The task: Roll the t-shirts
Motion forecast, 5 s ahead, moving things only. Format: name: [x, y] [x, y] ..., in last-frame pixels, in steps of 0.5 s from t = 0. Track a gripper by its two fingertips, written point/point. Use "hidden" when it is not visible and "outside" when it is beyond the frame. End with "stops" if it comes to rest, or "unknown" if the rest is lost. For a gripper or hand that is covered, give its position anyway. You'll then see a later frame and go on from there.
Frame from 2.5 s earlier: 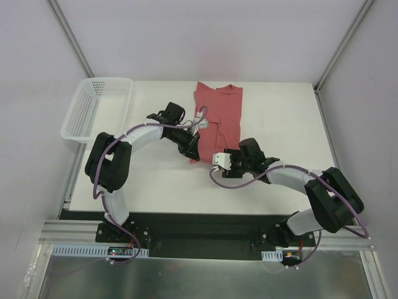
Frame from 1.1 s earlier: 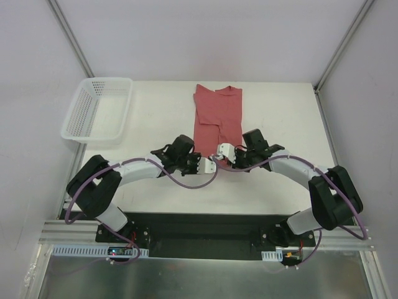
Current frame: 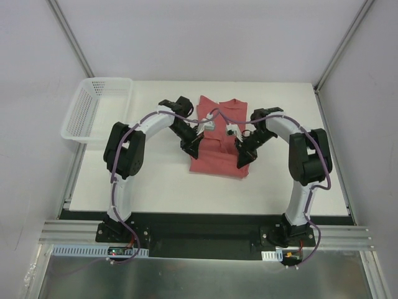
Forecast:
robot's left gripper: [197, 157]/[197, 158] [193, 149]/[193, 151] [188, 146]/[189, 156] [200, 156]/[199, 169] [201, 159]/[201, 160] [207, 154]/[207, 155] [205, 156]/[205, 157] stops
robot's right gripper: [238, 167]/[238, 167] [239, 163]/[239, 162] [238, 160]/[239, 159] [237, 159]/[238, 158] [236, 159]/[239, 156] [257, 131]/[270, 112] [238, 174]/[240, 154] [233, 168]/[234, 148] [232, 156]/[232, 153] [236, 172]/[236, 170] [235, 170]/[235, 169]

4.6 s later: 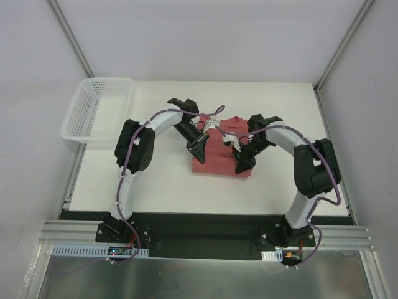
red t-shirt: [223, 148] [222, 145] [222, 143] [223, 141] [223, 140] [224, 138] [222, 142] [217, 141] [215, 143] [212, 149] [214, 157]
robot's left gripper: [204, 161]/[204, 162] [204, 154]/[204, 154] [191, 139]/[195, 143] [195, 158]/[195, 170] [206, 154]/[204, 166] [207, 154]/[206, 155] [208, 158]/[208, 159] [204, 157]/[204, 157] [204, 157]/[204, 157] [199, 156]/[199, 156] [199, 157]/[199, 157]
robot's right gripper: [236, 173]/[236, 172] [235, 169]/[235, 168] [235, 164]/[235, 163] [235, 163]/[235, 163] [234, 161]/[235, 161] [232, 159]/[236, 159] [259, 146]/[270, 128] [238, 176]/[240, 155] [231, 171]/[230, 152] [229, 158]/[229, 155] [230, 169]/[229, 167]

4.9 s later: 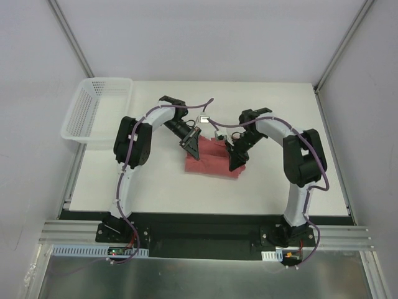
red t-shirt: [214, 158] [214, 156] [213, 154] [213, 153] [213, 153] [215, 151] [211, 150] [207, 151] [205, 153] [207, 162] [205, 168]
robot's left gripper: [199, 158]/[199, 158] [193, 148]/[194, 149] [190, 142]/[191, 151] [199, 159]/[197, 170] [197, 159]/[195, 170] [197, 160]/[197, 161] [200, 157]/[200, 158] [197, 160]/[197, 161] [196, 158]/[196, 159] [193, 162]/[193, 163] [192, 166]/[192, 166]
robot's right gripper: [230, 170]/[230, 168] [230, 164]/[230, 163] [227, 161]/[227, 160] [226, 160]/[227, 160] [226, 160]/[227, 160] [226, 158]/[228, 155] [239, 158]/[244, 136] [228, 168]/[227, 148] [224, 166]/[220, 149] [225, 166]/[223, 164] [224, 170]/[223, 168]

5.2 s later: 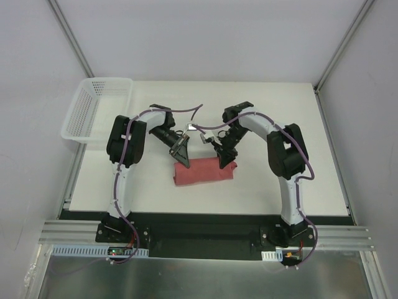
red t-shirt: [204, 171] [201, 170] [200, 170] [200, 171] [200, 172] [200, 172] [203, 170] [201, 169] [197, 172] [196, 172] [194, 173]
robot's left gripper: [189, 166]/[189, 166] [182, 165]/[183, 164] [157, 149]/[162, 151] [182, 163]/[183, 180] [189, 168]/[188, 184] [189, 173]/[187, 184] [192, 174]/[191, 179] [190, 173]/[190, 177] [190, 176]/[190, 181] [189, 176]/[189, 181] [185, 174]/[185, 180]
robot's right gripper: [221, 168]/[220, 166] [217, 166]/[216, 165] [215, 167]/[215, 166] [214, 170]/[214, 169] [214, 171]/[214, 170] [213, 172]/[214, 170] [231, 157]/[236, 150] [237, 177]/[238, 154] [221, 184]/[216, 162] [214, 188]/[208, 168] [208, 173]/[207, 170]

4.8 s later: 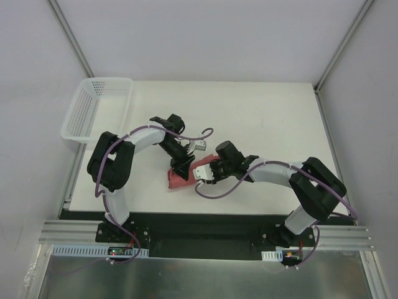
red t-shirt: [195, 172] [193, 175] [194, 176] [195, 176] [195, 176] [195, 176] [196, 176] [197, 176] [200, 173] [201, 164] [200, 163]
robot's left gripper: [189, 174]/[189, 179] [176, 165]/[178, 172] [165, 156]/[170, 165] [167, 156]/[175, 170] [170, 159]/[177, 175] [183, 161]/[188, 177] [188, 163]/[194, 177] [179, 167]/[189, 181] [169, 152]/[180, 170] [171, 149]/[180, 171] [187, 151]/[194, 173]
robot's right gripper: [209, 175]/[208, 170] [206, 173]/[205, 170] [209, 175]/[208, 173] [209, 175]/[208, 172] [209, 175]/[208, 172] [209, 175]/[208, 172] [210, 176]/[209, 174] [210, 176]/[210, 173] [214, 172]/[214, 170] [215, 163]/[215, 160] [214, 161]/[213, 158]

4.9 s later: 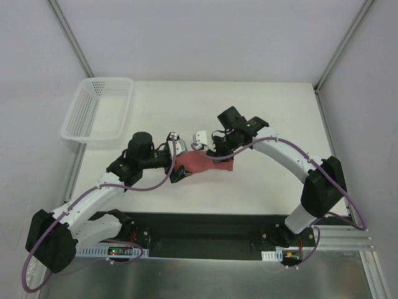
red t-shirt: [200, 163] [198, 163] [197, 164] [197, 164] [176, 137] [145, 99] [118, 86] [108, 93] [113, 100] [117, 107] [121, 114]
robot's left gripper: [186, 150]/[193, 172] [189, 143]/[196, 166] [193, 149]/[199, 172] [195, 158]/[196, 160] [180, 143]/[181, 145] [136, 93]/[138, 94] [105, 85]/[108, 86] [95, 91]/[98, 92] [104, 97]/[107, 98] [115, 104]/[117, 104] [117, 107]/[119, 108]
robot's right gripper: [214, 162]/[214, 159] [211, 162]/[211, 158] [210, 160]/[209, 157] [210, 160]/[210, 157] [224, 127]/[235, 108] [246, 116]/[262, 108] [244, 117]/[260, 111] [244, 123]/[259, 115] [246, 125]/[261, 117] [244, 125]/[260, 117] [242, 127]/[257, 118]

